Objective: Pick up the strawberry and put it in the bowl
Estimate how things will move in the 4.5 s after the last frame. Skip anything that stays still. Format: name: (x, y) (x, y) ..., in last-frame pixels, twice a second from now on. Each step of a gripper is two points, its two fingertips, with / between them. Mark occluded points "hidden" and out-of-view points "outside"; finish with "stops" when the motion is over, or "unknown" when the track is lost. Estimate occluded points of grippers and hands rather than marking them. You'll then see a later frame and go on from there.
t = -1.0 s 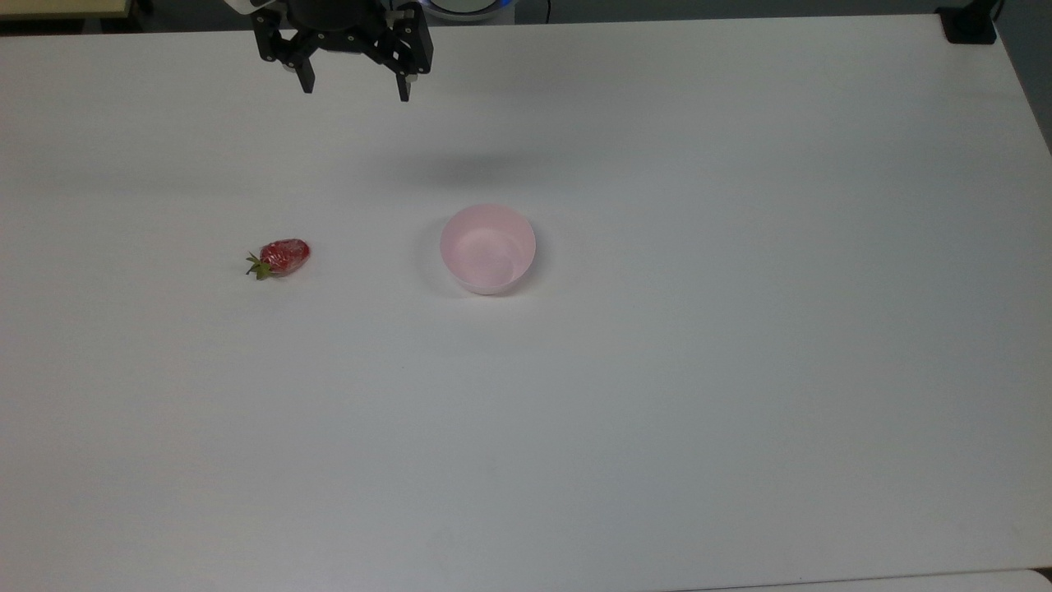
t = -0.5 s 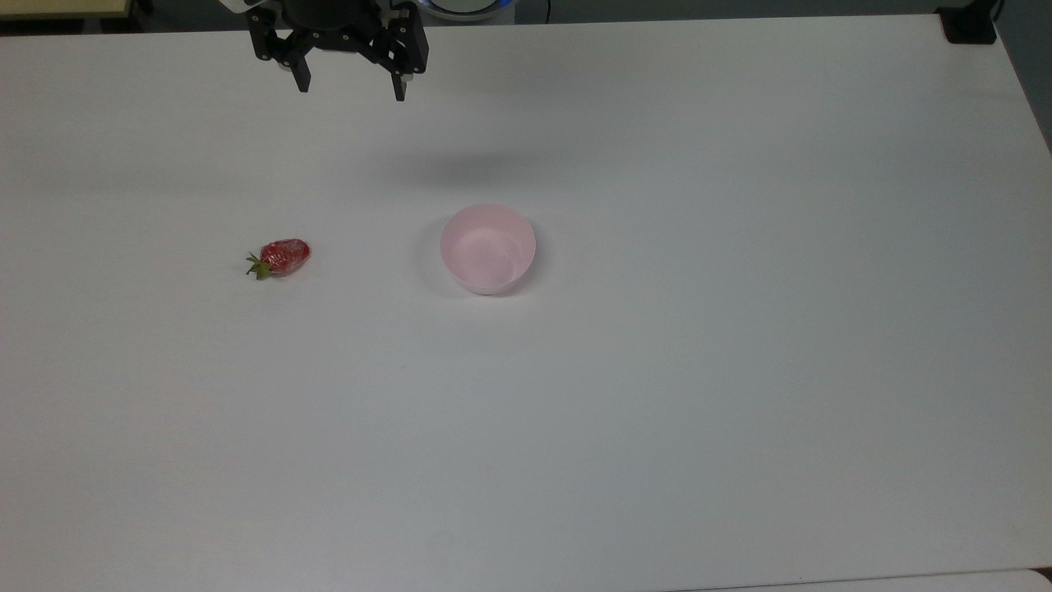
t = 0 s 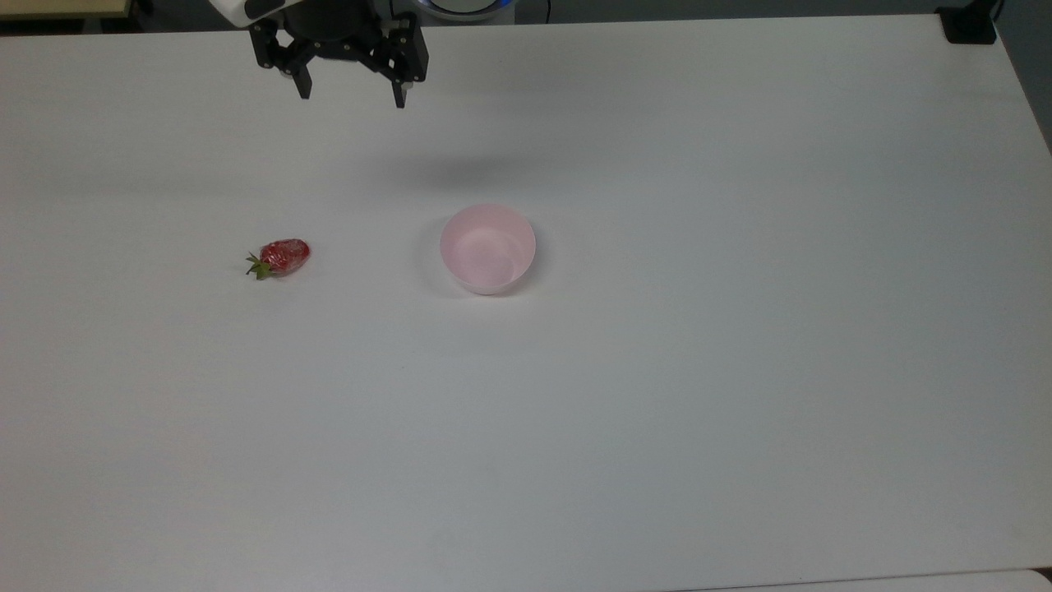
red strawberry: (281, 258) (281, 258) (281, 258) (278, 260) (284, 259) (287, 256) (295, 238) (407, 207) (480, 243) (490, 244)
gripper: (309, 94)/(395, 101) (241, 177)/(320, 189) (245, 232)/(314, 244) (259, 253)/(321, 264) (267, 257)/(320, 267) (275, 262)/(311, 268) (267, 255)/(306, 262) (379, 223)/(421, 224) (445, 234)/(502, 234) (432, 182)/(513, 185)

